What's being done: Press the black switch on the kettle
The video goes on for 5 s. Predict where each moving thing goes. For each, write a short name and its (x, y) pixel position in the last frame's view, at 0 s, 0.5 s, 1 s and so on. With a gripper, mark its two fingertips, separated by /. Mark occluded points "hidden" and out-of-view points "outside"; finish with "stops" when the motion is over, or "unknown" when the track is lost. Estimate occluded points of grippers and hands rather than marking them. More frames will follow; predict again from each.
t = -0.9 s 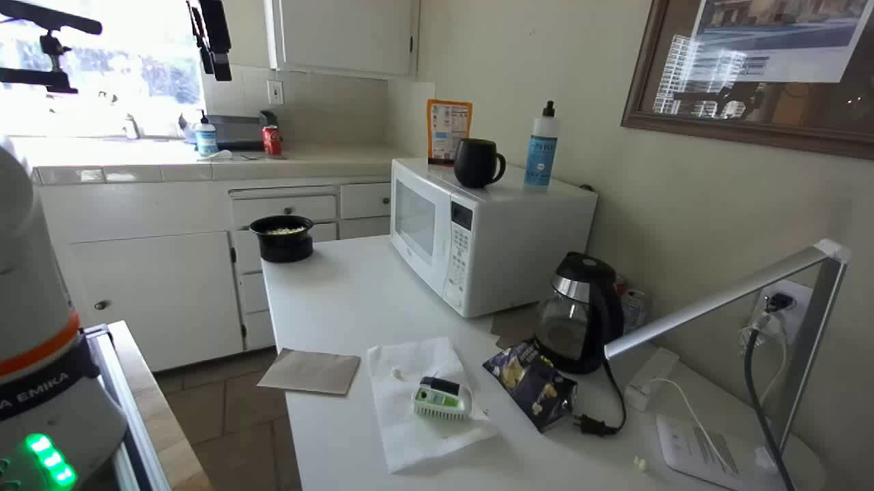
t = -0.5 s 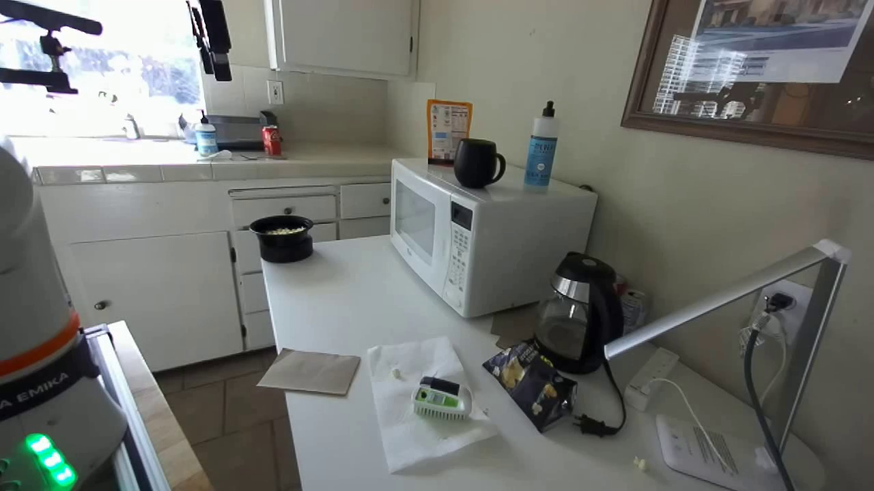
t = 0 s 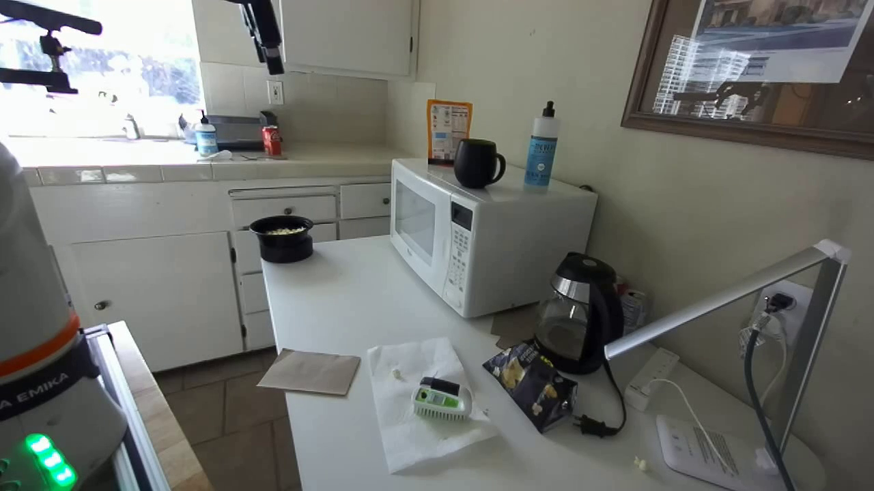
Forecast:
gripper: (280, 75)/(270, 64) (395, 115)/(378, 93) (485, 175)/(462, 145) (547, 215)/(529, 180) (596, 261)/(577, 222) (595, 257)/(576, 218) (596, 261)/(578, 223) (611, 282)/(602, 262) (621, 290)/(621, 290) (625, 310)/(624, 309) (623, 316)/(623, 316)

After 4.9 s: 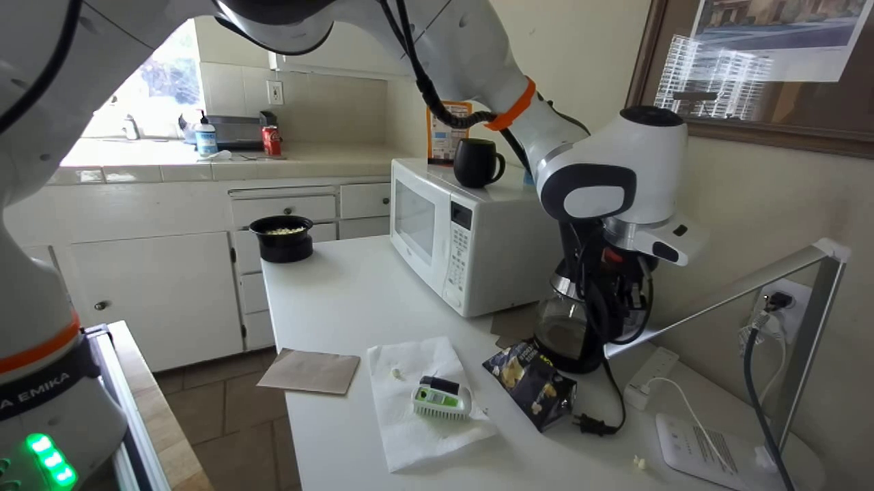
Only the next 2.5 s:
gripper: (622, 316)/(622, 315) (625, 314)/(625, 314) (622, 284)/(622, 284) (555, 244)/(552, 234) (508, 208)/(497, 182) (504, 197)/(485, 165)

